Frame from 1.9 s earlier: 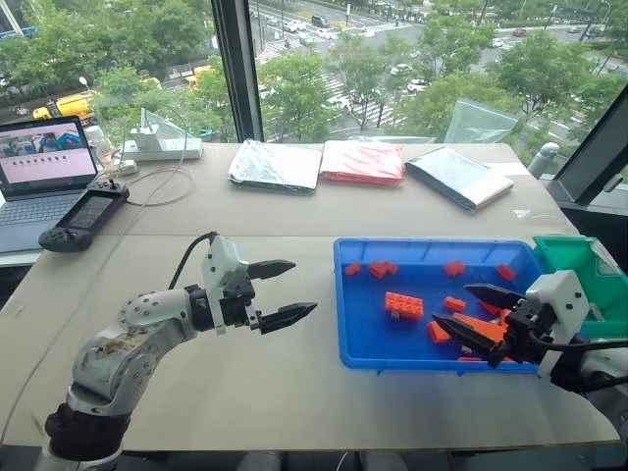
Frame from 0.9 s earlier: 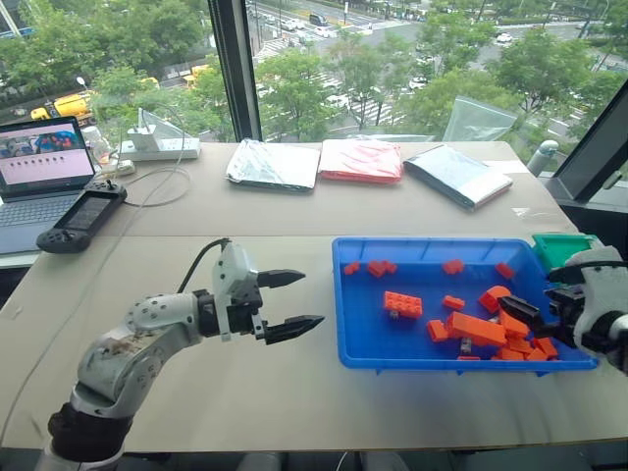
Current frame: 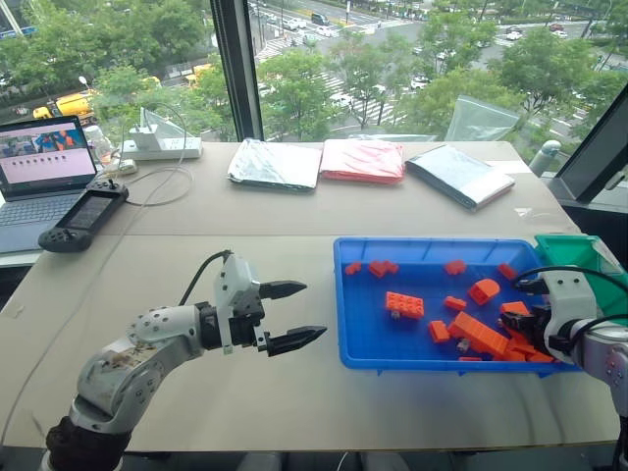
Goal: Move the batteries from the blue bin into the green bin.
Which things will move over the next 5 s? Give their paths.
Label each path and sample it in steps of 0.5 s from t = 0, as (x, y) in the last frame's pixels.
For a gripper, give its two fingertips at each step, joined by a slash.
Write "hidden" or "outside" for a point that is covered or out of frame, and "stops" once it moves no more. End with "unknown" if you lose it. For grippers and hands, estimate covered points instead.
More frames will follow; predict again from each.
grey battery: hidden (509, 315) (509, 315) (511, 315) (512, 315) (513, 315) (513, 315) (513, 315) (512, 315) (506, 307) (512, 291)
orange rectangular block: (516, 315) (532, 274) (447, 271) (441, 276) (434, 282) (429, 287) stops
right gripper: (513, 286)/(499, 317) (535, 249)/(516, 280) (476, 238)/(444, 244) (490, 252)/(460, 270) (503, 266)/(475, 295) (514, 277)/(488, 314) (513, 284)/(494, 318) (511, 291)/(501, 321) (508, 297)/(504, 323) (500, 297)/(497, 313) (509, 284)/(505, 298)

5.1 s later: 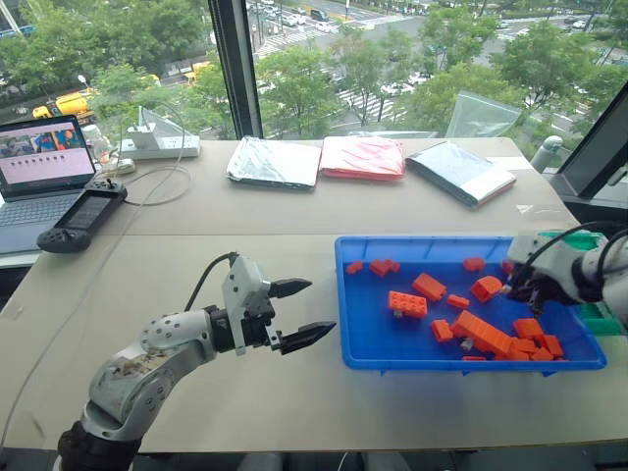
grey battery: (514, 287) (541, 278) (596, 263) (584, 284) hidden hidden hidden hidden (589, 287) stops
long orange block: (481, 333) (481, 333) (481, 333) (481, 333) (481, 333) (481, 333) (484, 331) (493, 317) (507, 287) (513, 276) (513, 276)
left gripper: (313, 283)/(337, 323) (314, 286)/(338, 327) (315, 286)/(338, 329) (316, 288)/(337, 332) (314, 289)/(333, 334) (314, 293)/(332, 339) (315, 295)/(332, 342) (316, 294)/(334, 342) stops
right gripper: (511, 281)/(507, 294) (537, 269)/(534, 283) (586, 234)/(575, 251) (555, 208)/(525, 239) (495, 296)/(473, 331) (483, 311)/(463, 338) (476, 313)/(464, 330) (487, 295)/(472, 312) (508, 256)/(483, 280) (505, 271)/(476, 299) (481, 319)/(463, 351)

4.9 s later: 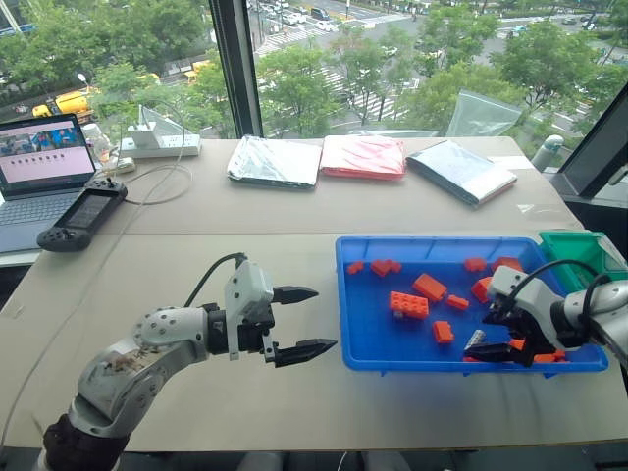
grey battery: (474, 341) (475, 339) (477, 335) (481, 333) (563, 249) (592, 225) hidden hidden (588, 284) hidden hidden
grey battery: (398, 307) (399, 310) (399, 310) (399, 310) (399, 310) (399, 309) (398, 308) (398, 308) (397, 308) (363, 303) (352, 301)
left gripper: (319, 293)/(338, 341) (319, 293)/(338, 341) (318, 292)/(337, 340) (318, 292)/(337, 340) (317, 296)/(335, 343) (318, 292)/(335, 340) (320, 290)/(337, 339) (319, 296)/(334, 347) (320, 303)/(329, 358) (327, 302)/(334, 357) (331, 298)/(340, 353)
right gripper: (482, 320)/(463, 352) (480, 317)/(460, 347) (481, 320)/(465, 344) (484, 321)/(468, 343) (566, 237)/(549, 249) (597, 214)/(582, 226) (458, 265)/(445, 306) (414, 283)/(406, 325) (406, 290)/(400, 321) (415, 293)/(409, 304) (445, 272)/(440, 279)

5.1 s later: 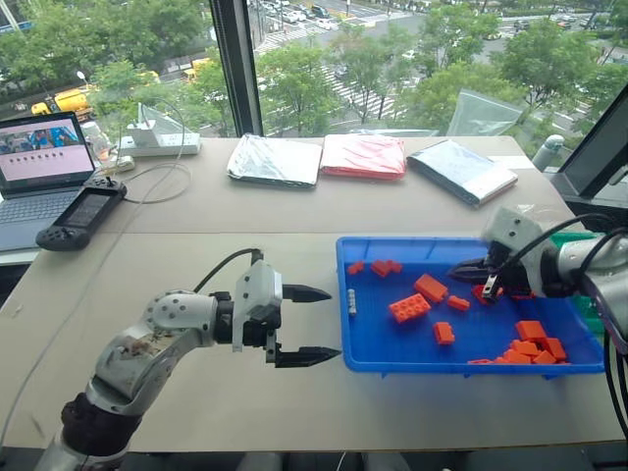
orange eight-stud brick: (408, 308) (408, 308) (408, 308) (408, 308) (409, 313) (423, 294) (467, 286) (481, 266) (505, 251) (513, 275) (504, 288)
left gripper: (332, 297)/(341, 352) (337, 267)/(352, 319) (339, 268)/(353, 319) (345, 271)/(358, 325) (348, 271)/(361, 325) (349, 270)/(362, 325) (349, 273)/(361, 329) (349, 275)/(361, 330) (350, 278)/(362, 333) (341, 277)/(352, 330) (324, 266)/(334, 317)
right gripper: (452, 267)/(447, 274) (465, 276)/(446, 300) (413, 285)/(408, 331) (399, 291)/(406, 333) (402, 299)/(406, 325) (416, 285)/(411, 306) (466, 276)/(451, 292) (480, 257)/(467, 267) (502, 243)/(492, 247) (508, 265)/(499, 268) (495, 265)/(477, 273)

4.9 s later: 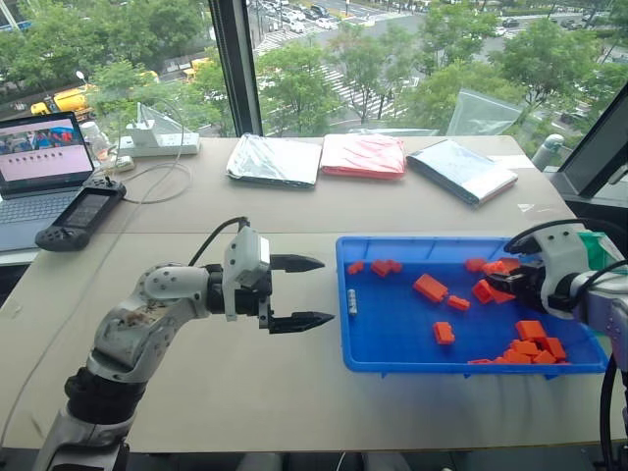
grey battery: hidden hidden (584, 283) (582, 282) (573, 278) (571, 278) (580, 281) (582, 282) (582, 282) hidden hidden
grey battery: hidden hidden (583, 282) (581, 280) (570, 275) (568, 274) (578, 279) (580, 280) (580, 280) hidden hidden
grey battery: (351, 301) (351, 301) (351, 301) (350, 301) (341, 301) (339, 300) (372, 280) (526, 229) (574, 247) hidden hidden
orange rectangular block: (430, 288) (426, 287) hidden (424, 286) (417, 285) (415, 285) (422, 285) stops
long orange block: (512, 277) (510, 276) (510, 276) (508, 275) (498, 272) (496, 271) hidden (505, 274) stops
orange eight-stud brick: (498, 282) (526, 312) hidden hidden (509, 307) (509, 307) hidden (517, 310) stops
left gripper: (325, 265)/(335, 316) (322, 269)/(331, 320) (325, 265)/(334, 316) (324, 262)/(335, 313) (323, 262)/(335, 313) (323, 262)/(335, 313) (325, 264)/(336, 315) (328, 269)/(340, 319) (331, 273)/(344, 324) stops
right gripper: (498, 274)/(486, 279) (479, 231)/(441, 249) (390, 264)/(380, 300) (341, 278)/(345, 318) (334, 284)/(339, 320) (333, 286)/(336, 315) (368, 267)/(367, 294) (526, 217)/(524, 244) (573, 235)/(566, 259) (527, 189)/(477, 209) (471, 279)/(442, 309)

